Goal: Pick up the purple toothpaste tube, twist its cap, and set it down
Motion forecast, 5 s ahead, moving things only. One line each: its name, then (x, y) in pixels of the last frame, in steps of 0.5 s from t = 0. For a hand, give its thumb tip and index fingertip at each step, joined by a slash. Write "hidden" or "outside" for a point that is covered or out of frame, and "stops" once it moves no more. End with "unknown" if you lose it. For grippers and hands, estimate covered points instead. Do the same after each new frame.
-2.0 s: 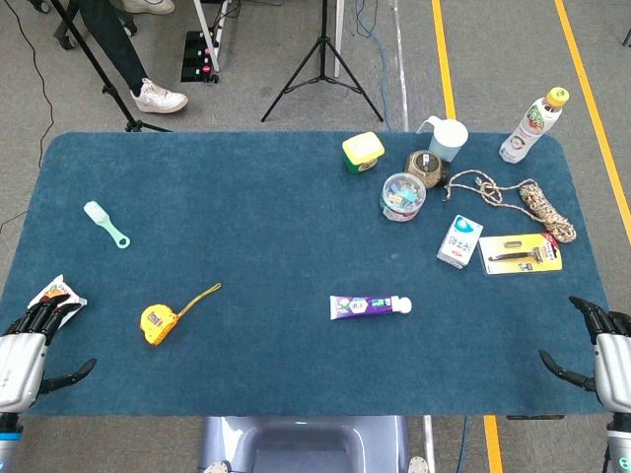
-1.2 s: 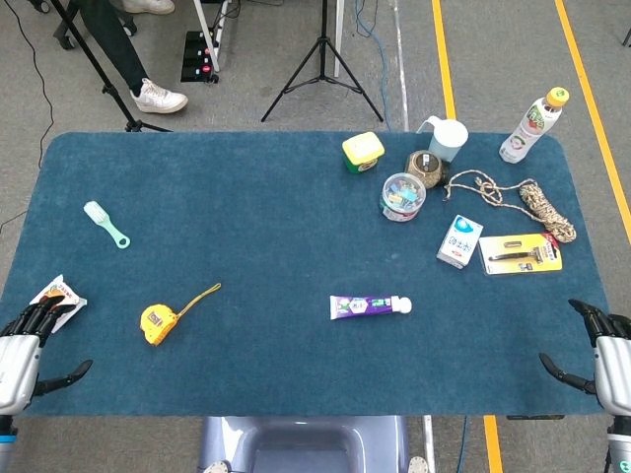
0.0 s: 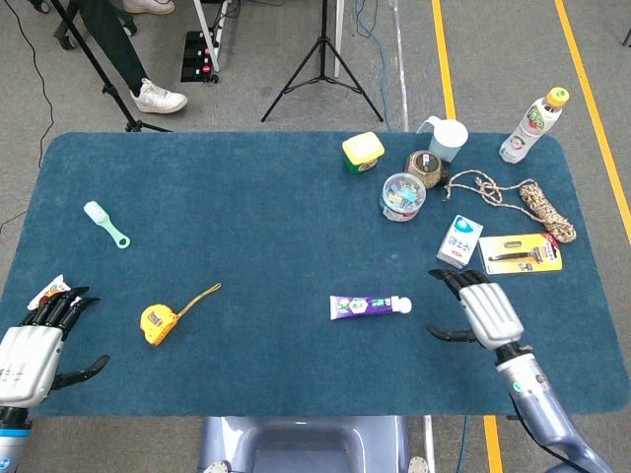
purple toothpaste tube: (370, 306) (370, 306) (370, 306) (370, 312) (366, 327) (366, 327) (366, 327) (371, 321) (386, 306) (403, 303) (403, 303)
left robot hand: (108, 357)/(99, 300) (114, 355)/(107, 300) (104, 356)/(94, 300) (107, 356)/(97, 301) (107, 357)/(99, 302) (96, 359)/(85, 303) (83, 360)/(71, 305) (74, 361)/(60, 306) (73, 362)/(58, 307) (81, 362)/(69, 306) (89, 362)/(78, 306)
right robot hand: (427, 326)/(429, 272) (388, 322)/(385, 276) (385, 324)/(381, 280) (391, 340)/(387, 297) (383, 363)/(376, 318) (366, 350)/(358, 298) (350, 337)/(340, 281) (353, 328)/(343, 273) (370, 312)/(363, 259) (391, 306)/(391, 251) (411, 320)/(417, 267)

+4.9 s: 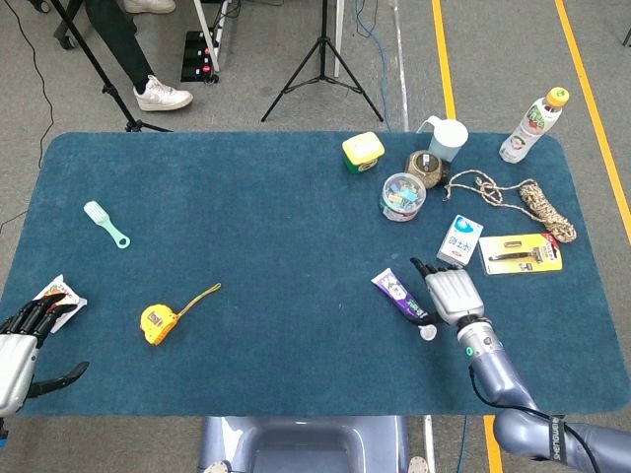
purple toothpaste tube: (403, 303) (403, 303) (401, 304) (375, 315) (358, 312) (358, 312) (358, 312) (370, 313) (398, 317) (410, 318) (412, 322)
left robot hand: (88, 363)/(76, 306) (96, 362)/(85, 305) (96, 363)/(86, 305) (85, 365)/(73, 309) (72, 366)/(57, 311) (70, 368)/(56, 313) (63, 372)/(47, 316) (63, 373)/(47, 317) (76, 371)/(64, 315) (85, 371)/(74, 313) (89, 371)/(79, 313)
right robot hand: (406, 315)/(411, 259) (432, 340)/(439, 298) (418, 351)/(425, 310) (376, 358)/(381, 317) (350, 342)/(355, 304) (352, 339)/(342, 294) (349, 341)/(333, 298) (359, 338)/(344, 297) (389, 336)/(378, 294) (406, 338)/(397, 293) (414, 344)/(405, 298)

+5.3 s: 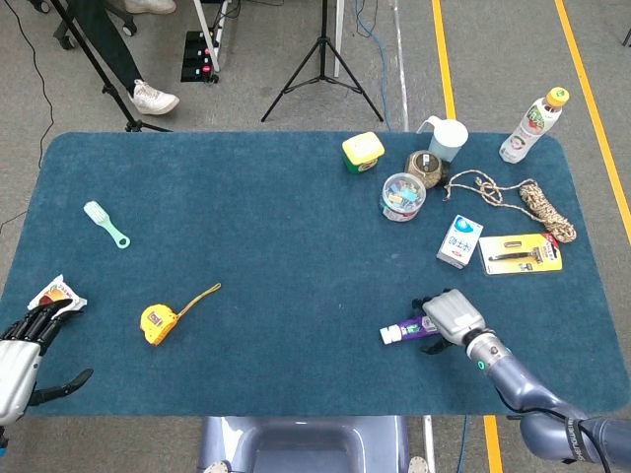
purple toothpaste tube: (415, 328) (417, 331) (417, 331) (417, 331) (417, 331) (421, 329) (415, 329) (397, 326) (382, 323) (371, 322) (359, 326)
left robot hand: (92, 370)/(83, 312) (91, 371)/(82, 313) (87, 372)/(77, 314) (83, 373)/(73, 315) (80, 373)/(69, 316) (79, 373)/(67, 315) (93, 372)/(85, 314) (125, 368)/(125, 311) (169, 365)/(176, 308) (228, 354)/(240, 296) (273, 332)/(287, 285)
right robot hand: (421, 349)/(413, 305) (421, 348)/(417, 308) (414, 345)/(414, 309) (411, 346)/(412, 309) (411, 346)/(412, 309) (421, 339)/(415, 313) (416, 336)/(410, 313) (397, 332)/(392, 308) (383, 329)/(378, 304) (369, 328)/(369, 304) (351, 331)/(358, 309)

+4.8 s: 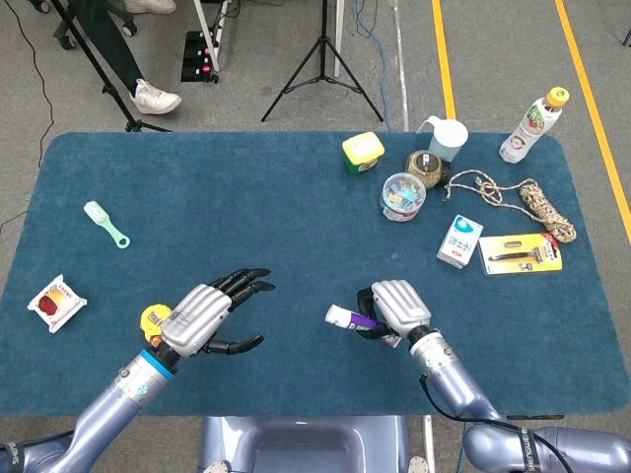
purple toothpaste tube: (363, 325) (354, 327) (347, 327) (342, 325) (341, 325) (342, 325) (344, 325) (345, 322) (348, 320) (351, 318) (353, 317)
left robot hand: (262, 337)/(275, 287) (290, 324)/(306, 282) (314, 309)/(331, 274) (340, 299)/(355, 270) (350, 302)/(364, 271) (353, 300)/(366, 266) (353, 295)/(367, 260) (350, 289)/(365, 254) stops
right robot hand: (357, 330)/(362, 307) (343, 332)/(353, 311) (333, 330)/(346, 311) (328, 329)/(341, 308) (324, 327)/(337, 307) (323, 326)/(336, 305) (323, 324)/(336, 303) (324, 319)/(337, 299) (325, 317)/(338, 296) (325, 312)/(339, 293) (327, 309)/(342, 291)

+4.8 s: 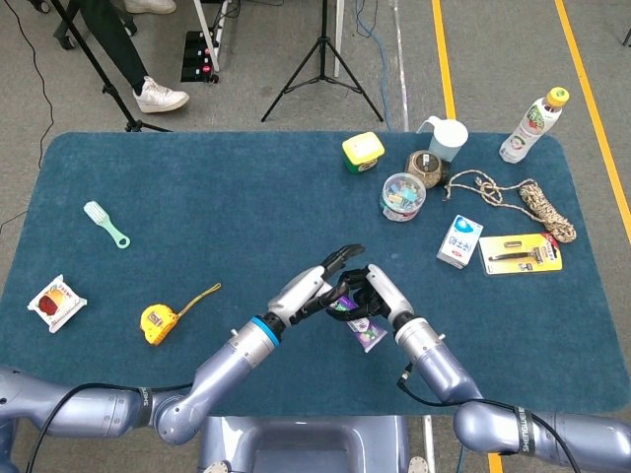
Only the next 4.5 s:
purple toothpaste tube: (353, 316) (354, 318) (355, 317) (371, 320) (377, 317) (371, 318) stops
left robot hand: (347, 284)/(363, 249) (352, 286)/(369, 251) (348, 293)/(367, 258) (274, 266)/(292, 220) (226, 276)/(239, 223) (202, 282)/(209, 230) (175, 291)/(174, 239) (142, 312)/(124, 258) (112, 344)/(90, 290) (95, 372)/(72, 318)
right robot hand: (326, 309)/(341, 291) (328, 309)/(343, 292) (332, 310)/(346, 293) (354, 319)/(366, 302) (361, 310)/(372, 291) (376, 295)/(387, 269) (404, 281)/(416, 254) (473, 288)/(488, 274) (519, 315)/(537, 303) (543, 336)/(563, 325)

